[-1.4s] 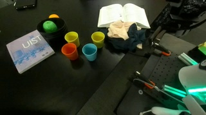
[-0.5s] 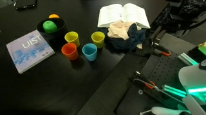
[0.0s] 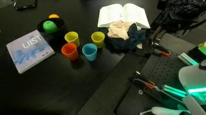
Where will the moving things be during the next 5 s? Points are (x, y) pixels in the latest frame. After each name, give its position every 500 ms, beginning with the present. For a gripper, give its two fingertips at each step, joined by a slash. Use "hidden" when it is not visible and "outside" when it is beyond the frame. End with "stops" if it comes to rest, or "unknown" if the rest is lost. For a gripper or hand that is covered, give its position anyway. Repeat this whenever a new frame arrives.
gripper: outside/(162, 8) outside/(130, 4) (127, 10)/(115, 21) (113, 20)/(103, 32) (105, 23)/(97, 35) (102, 25)/(96, 36) (100, 26)/(94, 36) (103, 23)/(98, 33) (104, 25)/(99, 35) (106, 28)/(101, 38) (103, 33)/(101, 38)

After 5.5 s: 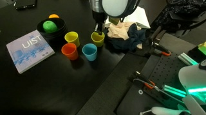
yellow plastic cup: (98, 38) (96, 37) (91, 33) (85, 23) (84, 18) (91, 26) (94, 40) (86, 47) (82, 47) (80, 46) (78, 45)
gripper: (100, 34)/(100, 35) (99, 33)/(99, 33) (95, 29)/(94, 30) (88, 17)/(87, 18) (88, 11)/(87, 11) (98, 18)/(97, 19) (101, 31)/(101, 32) (93, 40)/(92, 40) (86, 39)/(86, 39) (85, 43)/(85, 44) (81, 39)/(81, 40)

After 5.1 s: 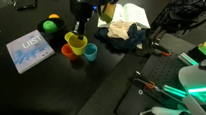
yellow plastic cup: (78, 44) (81, 36) (83, 33) (86, 35) (89, 40) (87, 44) (86, 45) (85, 43) (88, 45) (91, 46) (93, 48)
gripper: (81, 38)/(81, 39) (83, 27)/(82, 28) (85, 26)/(84, 27) (92, 28)/(92, 29) (95, 34)/(94, 35) (90, 37)/(90, 37) (89, 38)/(89, 39) (88, 37)/(88, 38) (91, 40)/(91, 40) (92, 39)/(92, 40) (95, 42)/(95, 42)

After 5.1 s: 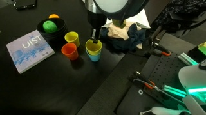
gripper: (95, 42)/(95, 43) (96, 43)/(96, 43) (96, 41)/(95, 44) (97, 40)/(95, 45) (97, 40)/(95, 45) (98, 38)/(96, 48) (90, 26)/(86, 39) (84, 32)/(78, 46) (71, 44)/(65, 60) (60, 42)/(56, 58) (60, 34)/(58, 49)

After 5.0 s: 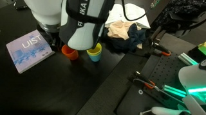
gripper: (60, 34)/(58, 49) (66, 32)/(63, 45) (64, 23)/(60, 36) (72, 19)/(69, 32) (74, 22)/(72, 34) (75, 23)/(73, 35) (75, 28)/(73, 40) (73, 29)/(70, 41) (73, 25)/(70, 37) (74, 26)/(71, 38) (77, 31)/(74, 42)

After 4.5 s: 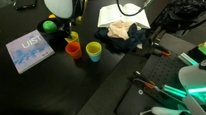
orange plastic cup: (74, 50) (74, 51) (75, 52) (74, 56) stops
yellow plastic cup: (72, 40) (72, 40) (72, 40) (71, 38) (72, 40) (73, 40) (73, 40) (71, 38) (68, 31) (67, 27) (69, 28)
gripper: (74, 26)/(71, 38) (77, 30)/(73, 42) (78, 33)/(75, 44) (77, 36)/(75, 41) (76, 38)/(76, 40) (76, 38)/(76, 40) (76, 39)/(76, 39) (75, 38)/(75, 38) (71, 30)/(71, 31) (73, 23)/(73, 24) (75, 25)/(75, 25)

